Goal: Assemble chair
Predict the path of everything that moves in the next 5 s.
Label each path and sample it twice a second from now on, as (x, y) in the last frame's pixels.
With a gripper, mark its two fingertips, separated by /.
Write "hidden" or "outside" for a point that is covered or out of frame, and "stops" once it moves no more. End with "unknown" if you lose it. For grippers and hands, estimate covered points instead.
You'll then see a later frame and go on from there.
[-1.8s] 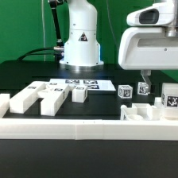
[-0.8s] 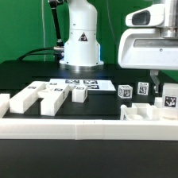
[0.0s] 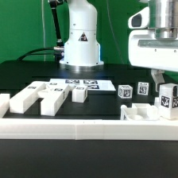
gripper: (164, 92)/(176, 95) (166, 92)/(174, 95) (162, 91)/outside (157, 91)/outside (157, 91)/outside (156, 92)/outside (165, 92)/outside (164, 91)/outside (165, 91)/(176, 94) (164, 90)/outside (157, 89)/outside

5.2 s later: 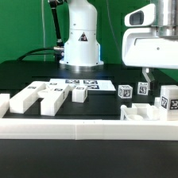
gripper: (157, 90)/outside (155, 91)/outside (154, 92)/outside (163, 92)/outside (163, 91)/(176, 93) (166, 91)/(176, 94) (167, 91)/(176, 94) (159, 90)/outside (157, 91)/outside (156, 92)/outside (162, 92)/outside

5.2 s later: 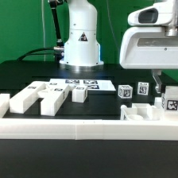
white chair leg: (171, 104) (169, 105) (170, 105) (170, 105) (170, 105) (170, 105) (170, 105) (170, 105) (169, 104) (165, 103) (162, 103)
white chair seat: (150, 113) (150, 113) (150, 113) (150, 113) (150, 113) (150, 113) (150, 113) (150, 113) (149, 113) (145, 113) (143, 113)
gripper: (165, 92)/outside (164, 91)/outside (166, 90)/(176, 93) (169, 90)/(176, 93) (163, 88)/outside (158, 91)/outside (156, 92)/outside (155, 93)/outside (164, 93)/outside (157, 91)/(173, 93) (150, 88)/outside

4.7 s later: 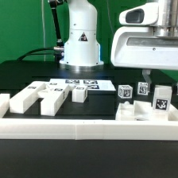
gripper: (156, 91)/(172, 93) (145, 81)/outside (132, 73)/(165, 75) (116, 70)/(147, 72) (90, 74)/(120, 76) (78, 76)/(107, 78) (67, 79)/(95, 81) (64, 83)/(90, 85) (69, 82)/(95, 83) (70, 84)/(95, 85) (71, 85)/(97, 86)

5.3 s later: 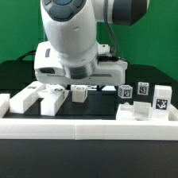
white chair leg: (80, 93) (80, 93) (80, 93) (81, 93) (82, 93) (93, 76) (99, 73) (105, 72) (110, 76) (115, 77) (124, 82)
white chair backrest: (43, 95) (42, 95) (39, 95) stops
gripper: (71, 89)/(96, 89) (70, 92)/(95, 92) (69, 93)/(94, 94) (74, 94)/(89, 94) (77, 93)/(88, 94) (87, 77)/(100, 77) (87, 79)/(100, 79) (99, 68)/(113, 68) (102, 70)/(117, 70) (109, 68)/(124, 68) (114, 67)/(130, 67)

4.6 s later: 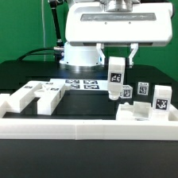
white chair leg: (116, 78) (126, 83) (127, 85) (128, 88) (129, 90) (131, 90) (131, 91) (129, 94) (128, 96) (128, 97) (129, 97)
gripper: (109, 67)/(124, 67) (118, 71)/(134, 71) (120, 74)/(136, 74) (122, 76)/(137, 77) (122, 79)/(137, 80) (124, 79)/(139, 80) (124, 77)/(139, 78) (122, 83)/(137, 84) (122, 85)/(137, 86) (122, 85)/(137, 86) (113, 85)/(144, 87)

